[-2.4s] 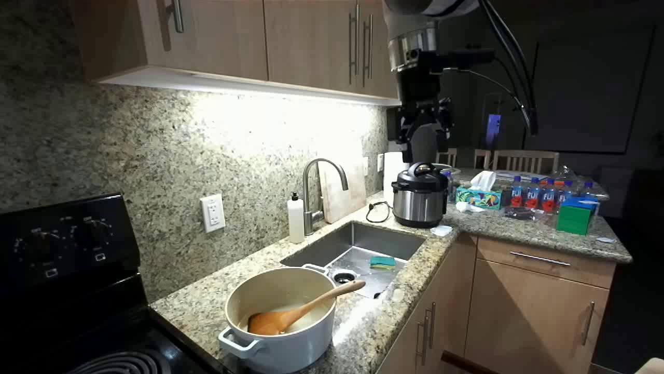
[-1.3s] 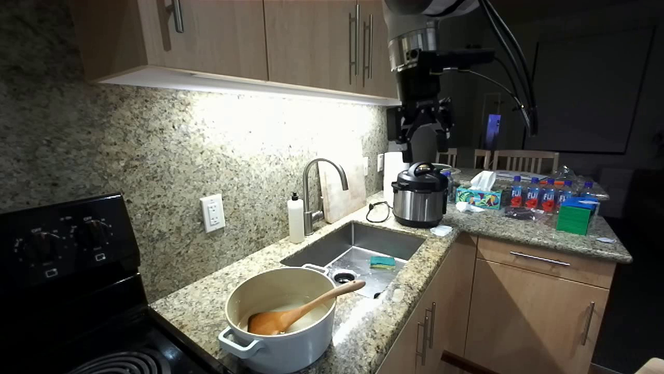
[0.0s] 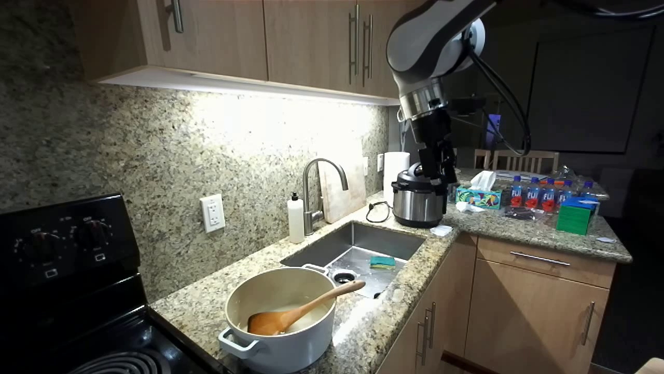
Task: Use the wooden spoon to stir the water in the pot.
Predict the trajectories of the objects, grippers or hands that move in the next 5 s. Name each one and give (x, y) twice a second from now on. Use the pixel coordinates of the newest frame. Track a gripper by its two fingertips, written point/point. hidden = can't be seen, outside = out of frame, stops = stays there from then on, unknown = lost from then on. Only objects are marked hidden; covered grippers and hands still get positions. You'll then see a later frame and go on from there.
gripper: (453, 183)/(442, 195) (435, 197)/(437, 210) (412, 213)/(420, 232) (405, 218)/(415, 237) (392, 248)/(404, 268) (361, 251)/(373, 274) (347, 271)/(358, 289) (348, 279)/(359, 292) (354, 285)/(366, 293) (353, 294)/(365, 299) (351, 295)/(361, 300)

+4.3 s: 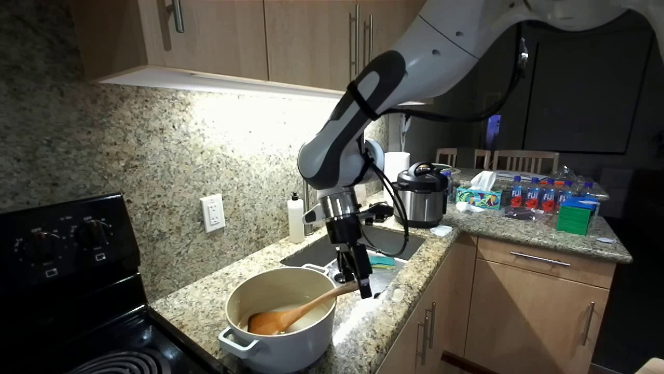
wooden spoon: (298, 312) (298, 312) (298, 312) (299, 314) (300, 314) (300, 311) (298, 307) (294, 304) (293, 305) (303, 310) (315, 308)
gripper: (354, 291)/(367, 298) (350, 295)/(362, 299) (353, 294)/(359, 297) (358, 290)/(360, 291) (357, 289)/(358, 290) (356, 281)/(357, 281) (355, 262)/(356, 263) (344, 265)/(344, 266) (331, 273)/(332, 274) (343, 288)/(344, 289) (364, 276)/(365, 278)

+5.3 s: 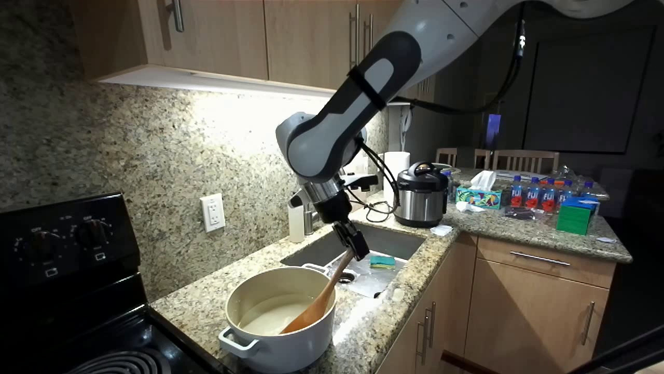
wooden spoon: (317, 302) (311, 298) (300, 304) (298, 303) (303, 308) stops
gripper: (362, 262)/(363, 263) (352, 253)/(354, 254) (338, 269)/(340, 270) (333, 266)/(334, 267) (346, 240)/(347, 241) (350, 232)/(351, 233) (354, 237)/(364, 240) (342, 246)/(365, 247) (334, 255)/(357, 255) (334, 263)/(355, 261) (337, 267)/(350, 267)

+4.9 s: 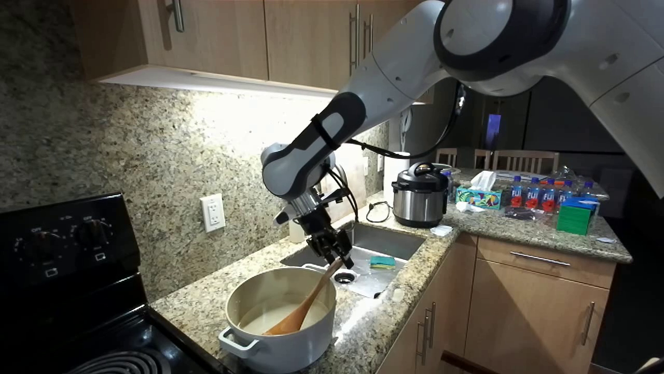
wooden spoon: (302, 309) (302, 309) (301, 304) (299, 300) (293, 301) (292, 304) (306, 306) (312, 291) (301, 293) (300, 299) (301, 306)
gripper: (337, 267)/(351, 266) (340, 268)/(346, 268) (340, 262)/(345, 262) (346, 248)/(351, 250) (345, 249)/(349, 252) (342, 252)/(346, 255) (349, 255)/(355, 258) (362, 235)/(367, 239) (351, 240)/(355, 244) (340, 252)/(344, 256) (344, 255)/(349, 258)

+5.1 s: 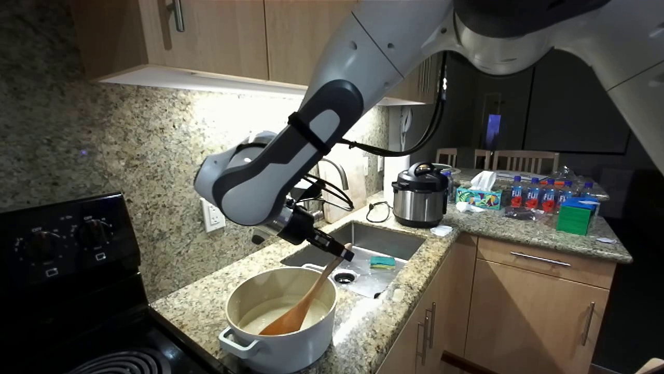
wooden spoon: (301, 306) (297, 305) (292, 303) (290, 301) (297, 294) (307, 283) (307, 286) (298, 293) (290, 297) (303, 282) (316, 294)
gripper: (346, 254)/(351, 257) (362, 233)/(367, 236) (352, 240)/(356, 244) (340, 253)/(345, 257) (351, 240)/(356, 244) (357, 229)/(361, 233) (354, 222)/(359, 227) (339, 234)/(344, 238) (336, 233)/(341, 237) (344, 222)/(349, 226) (349, 226)/(355, 228)

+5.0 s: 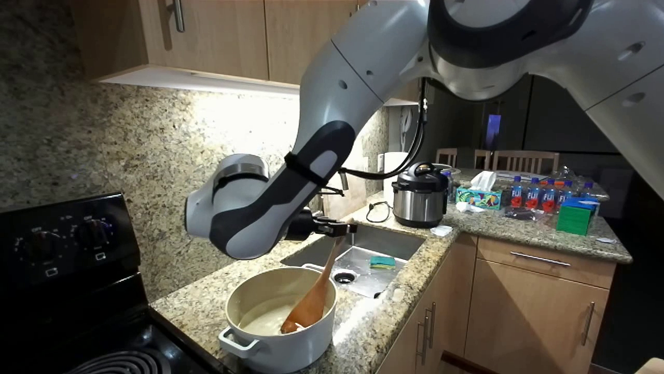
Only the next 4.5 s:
wooden spoon: (316, 294) (303, 298) (289, 299) (285, 293) (296, 287) (310, 293) (305, 301) (298, 302) (297, 297) (296, 292)
gripper: (349, 226)/(355, 228) (339, 233)/(345, 235) (330, 237)/(335, 240) (331, 232)/(336, 236) (338, 227)/(343, 232) (344, 224)/(349, 227) (337, 233)/(342, 234) (331, 245)/(335, 247) (334, 243)/(338, 247) (340, 236)/(343, 241)

